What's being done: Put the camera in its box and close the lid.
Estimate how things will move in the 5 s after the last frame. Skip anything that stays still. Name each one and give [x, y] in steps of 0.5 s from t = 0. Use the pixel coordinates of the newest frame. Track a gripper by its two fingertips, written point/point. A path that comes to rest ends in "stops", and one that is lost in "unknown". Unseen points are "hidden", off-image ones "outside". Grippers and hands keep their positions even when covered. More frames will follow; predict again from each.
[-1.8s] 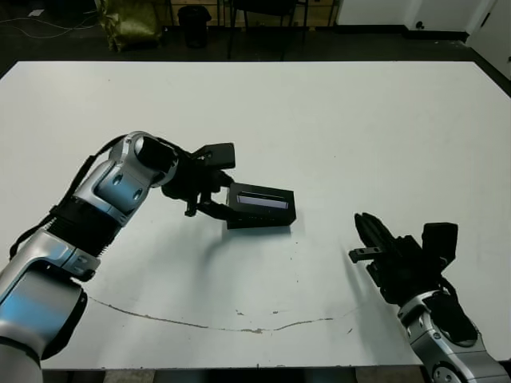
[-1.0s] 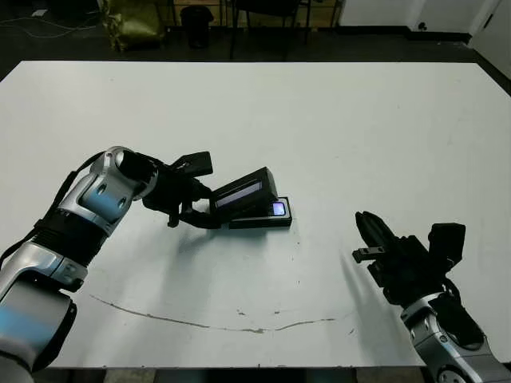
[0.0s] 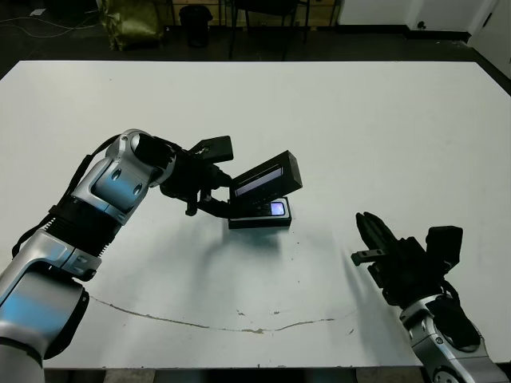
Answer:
black box lid with window: [266, 180] [267, 178] [258, 184] [252, 188] [249, 192] [248, 197] [251, 200] [255, 203] [259, 206] stops
left gripper: [244, 214]/[244, 191] [244, 211]/[244, 189] [234, 216]/[235, 193] [227, 219]/[229, 196] [224, 223]/[226, 200] [224, 227]/[225, 204] [225, 230]/[227, 206] [228, 230]/[230, 206] [232, 231]/[233, 207] [249, 235]/[249, 195] [256, 231]/[259, 181]

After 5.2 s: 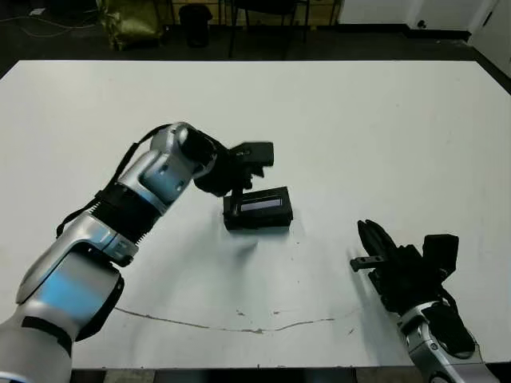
left gripper: [258, 227]/[263, 176] [295, 203]/[285, 153] [286, 170]/[266, 137] [279, 165]/[259, 144] [273, 179]/[260, 166] [267, 193]/[261, 187] [270, 194]/[265, 189] [276, 190]/[271, 185] [286, 187]/[281, 183] [301, 190]/[295, 187] [300, 190]/[293, 187]

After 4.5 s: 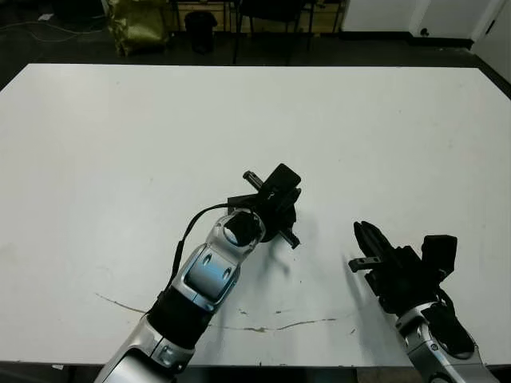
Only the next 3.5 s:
left gripper: [301, 190]/[295, 187] [300, 190]/[293, 187] [299, 190]/[290, 187] [292, 192]/[283, 190] [260, 198]/[257, 194] [220, 180]/[217, 177] [170, 183]/[166, 180] [119, 185]/[116, 184]
right gripper: [355, 222]/[363, 221] [356, 222]/[364, 221] [358, 221]/[366, 220] [359, 221]/[367, 220] [359, 222]/[367, 220] [360, 219]/[368, 217] [362, 209]/[370, 208] [365, 199]/[373, 198]

